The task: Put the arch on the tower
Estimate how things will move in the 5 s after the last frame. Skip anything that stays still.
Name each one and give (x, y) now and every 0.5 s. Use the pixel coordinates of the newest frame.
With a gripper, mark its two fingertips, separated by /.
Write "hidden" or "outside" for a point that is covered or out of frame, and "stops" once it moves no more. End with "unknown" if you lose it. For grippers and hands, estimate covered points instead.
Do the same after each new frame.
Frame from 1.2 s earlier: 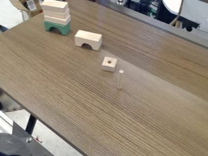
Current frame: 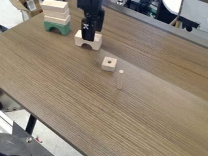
natural wood arch block: (88, 40) (88, 40) (88, 40) (88, 40) (88, 40) (88, 36) (91, 24) hidden hidden hidden hidden
black robot gripper: (88, 40)/(97, 31) (89, 41)/(97, 31) (89, 42)/(98, 32) (89, 44)/(97, 34) (87, 46)/(95, 37) (87, 42)/(93, 34) (91, 28)/(95, 22) outside outside outside outside

